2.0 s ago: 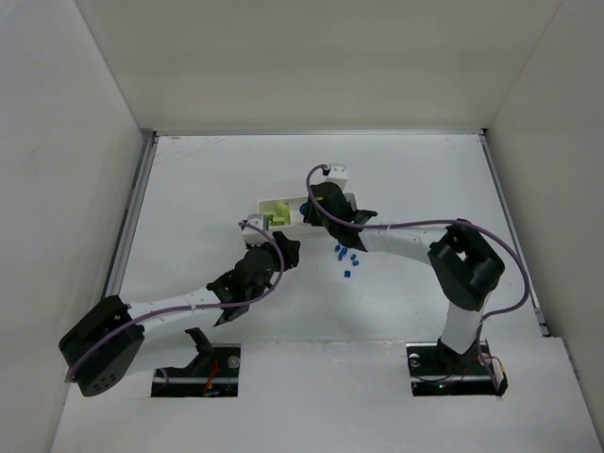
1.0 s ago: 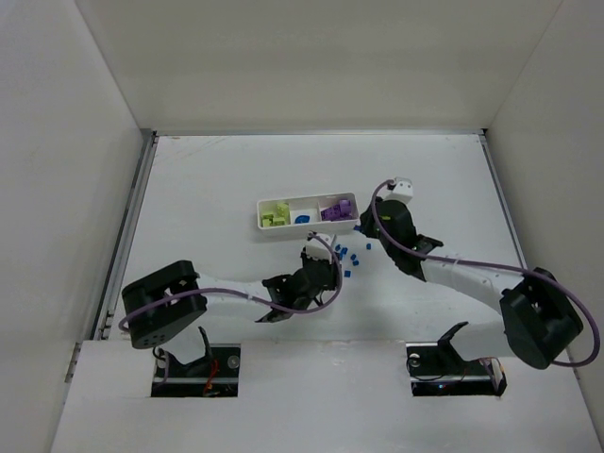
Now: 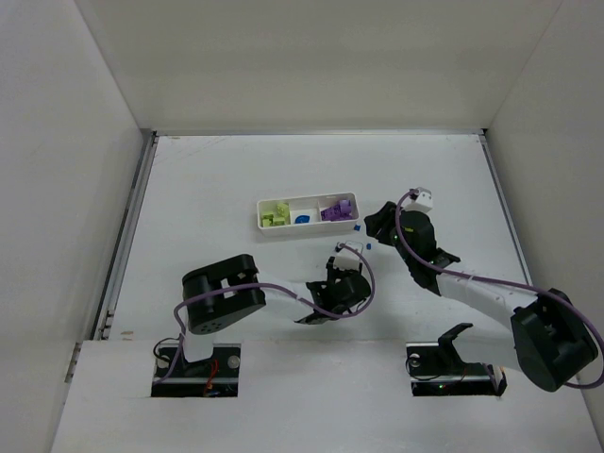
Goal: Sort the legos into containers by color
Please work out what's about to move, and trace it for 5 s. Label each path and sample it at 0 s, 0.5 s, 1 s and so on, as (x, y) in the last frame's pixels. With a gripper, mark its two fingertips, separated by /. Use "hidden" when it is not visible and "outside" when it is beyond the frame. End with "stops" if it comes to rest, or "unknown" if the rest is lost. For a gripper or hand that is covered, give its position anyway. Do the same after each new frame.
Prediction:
robot's left gripper: (343, 272)/(354, 275) (339, 271)/(345, 273) (308, 222)/(314, 221) (303, 208)/(310, 208) (297, 216)/(311, 215) (297, 232)/(311, 231) (299, 232)/(313, 232) (275, 223)/(287, 221) (277, 226)/(290, 225) (321, 244)/(331, 246) (341, 257)/(350, 260)
robot's right gripper: (366, 218)/(380, 221) (366, 217)/(379, 222) (366, 218)/(379, 222) (371, 223)/(377, 225) (352, 230)/(367, 231) (351, 228)/(362, 229) (357, 224)/(360, 225) (336, 215)/(340, 215) (298, 212)/(311, 211) (350, 206)/(352, 206) (362, 219)/(374, 221)

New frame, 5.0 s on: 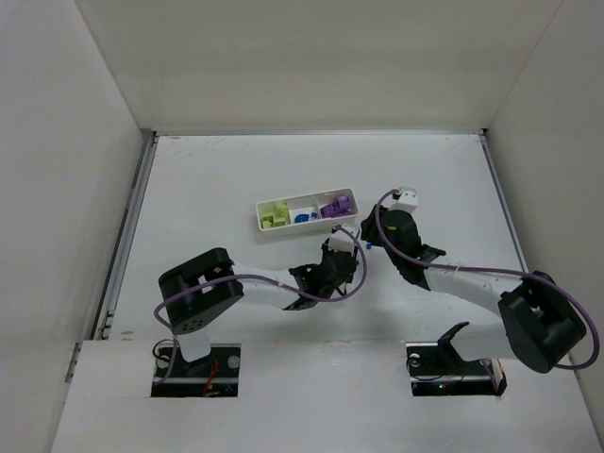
robot's left gripper: (343, 256)/(352, 259) (338, 259)/(347, 261) (337, 252)/(343, 254) (332, 246)/(337, 246) (301, 206)/(305, 205) (299, 207)/(311, 206) (314, 235)/(325, 236) (320, 246)/(331, 247) (320, 246)/(330, 247) (301, 244)/(311, 243) (288, 240)/(298, 238)
robot's right gripper: (363, 222)/(375, 224) (363, 218)/(374, 221) (365, 219)/(376, 222) (367, 217)/(378, 220) (366, 221)/(373, 222) (363, 224)/(371, 225) (365, 235)/(373, 236) (365, 240)/(374, 242) (366, 244)/(369, 244) (345, 230)/(347, 230) (298, 209)/(307, 209)

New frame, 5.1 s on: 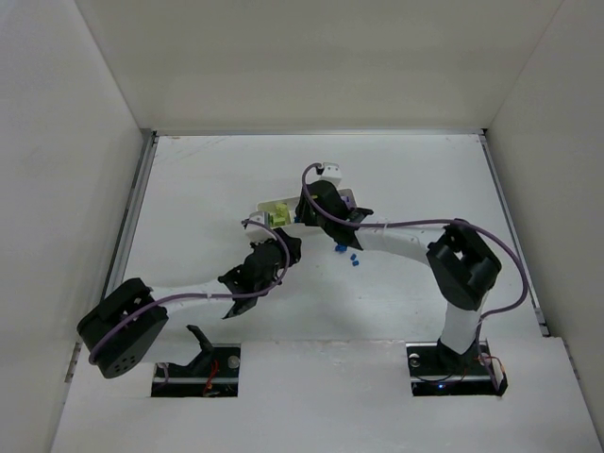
small blue lego: (343, 248) (343, 248) (343, 248) hidden hidden hidden hidden hidden (341, 260) stops
robot's left gripper: (289, 241)/(299, 238) (322, 249)/(333, 249) (331, 253)/(342, 255) (330, 243)/(345, 244) (333, 243)/(347, 245) (334, 246)/(341, 246) (327, 252)/(333, 252) (324, 246)/(332, 246) (326, 256)/(335, 257) (327, 253)/(331, 254) (304, 207)/(309, 206)
robot's right gripper: (298, 209)/(308, 209) (354, 211)/(356, 212) (371, 227)/(379, 229) (366, 224)/(377, 227) (366, 224)/(376, 227) (365, 227)/(375, 229) (364, 229)/(374, 231) stops

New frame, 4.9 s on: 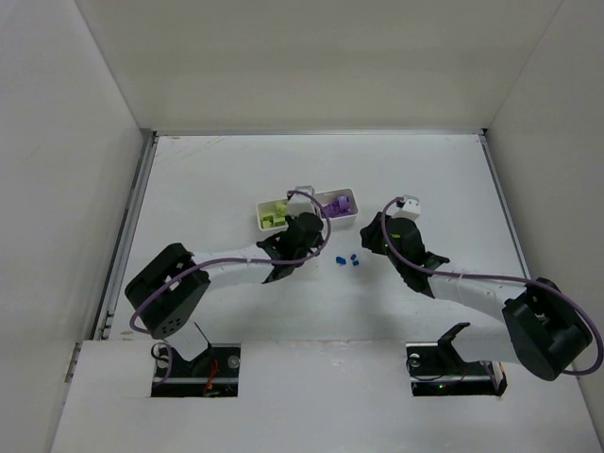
robot's left gripper: (316, 226)/(320, 226) (300, 207)/(310, 206) (329, 243)/(340, 245) (331, 263)/(345, 266) (335, 258)/(348, 259) (335, 258)/(343, 259) (319, 236)/(328, 235) (314, 258)/(323, 259) (313, 260)/(323, 261) (308, 258)/(319, 259) (273, 247)/(284, 244)
robot's right gripper: (362, 230)/(372, 233) (360, 231)/(371, 234) (360, 232)/(364, 232) (358, 232)/(369, 234) (362, 233)/(373, 235) (362, 233)/(373, 235) (356, 241)/(368, 243) (352, 255)/(363, 256) (351, 254)/(359, 254) (352, 255)/(356, 255) (311, 213)/(315, 213)

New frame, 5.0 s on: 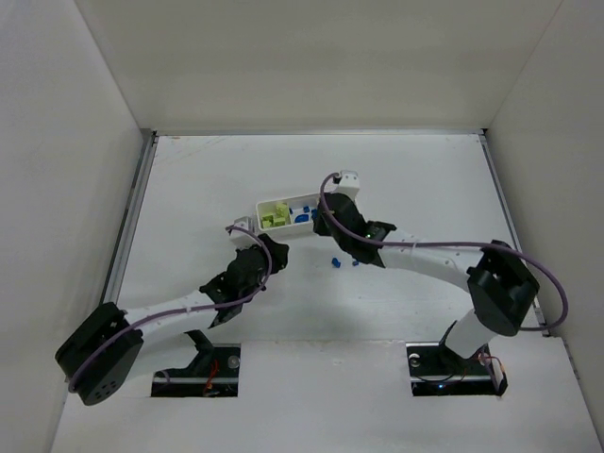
small blue lego: (336, 262) (336, 262) (336, 262) hidden hidden hidden hidden hidden hidden (298, 210) (298, 210)
robot's left gripper: (276, 247)/(286, 245) (273, 252)/(284, 249) (308, 261)/(326, 263) (326, 264)/(345, 268) (328, 261)/(342, 264) (334, 259)/(340, 260) (317, 223)/(324, 222) (294, 204)/(304, 203) (282, 205)/(300, 203) (229, 236)/(250, 227) (209, 251)/(237, 233)
robot's right gripper: (316, 216)/(319, 216) (297, 208)/(306, 209) (332, 216)/(342, 217) (358, 238)/(371, 241) (357, 246)/(370, 249) (362, 247)/(375, 250) (361, 250)/(374, 253) (360, 255)/(373, 258) (352, 259)/(362, 260) (353, 260)/(361, 261) (342, 253)/(346, 253)

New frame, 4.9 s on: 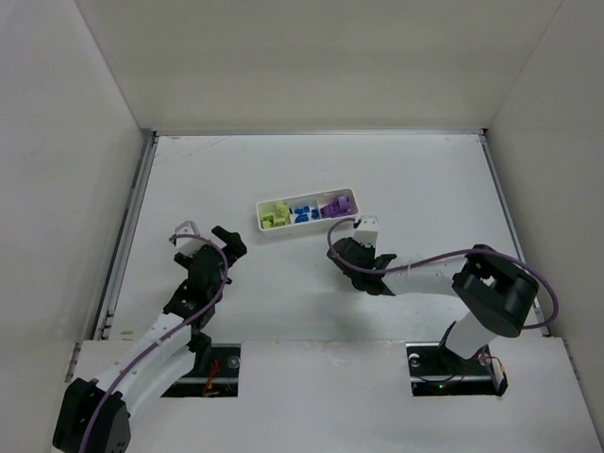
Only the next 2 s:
robot's left gripper: (209, 250)/(236, 233) (213, 253)/(241, 235) (215, 253)/(242, 236) (217, 258)/(245, 242) (218, 257)/(247, 240)
robot's right gripper: (352, 259)/(356, 260) (305, 210)/(309, 210) (297, 207)/(308, 207) (348, 217)/(377, 223) (395, 234)/(422, 248)

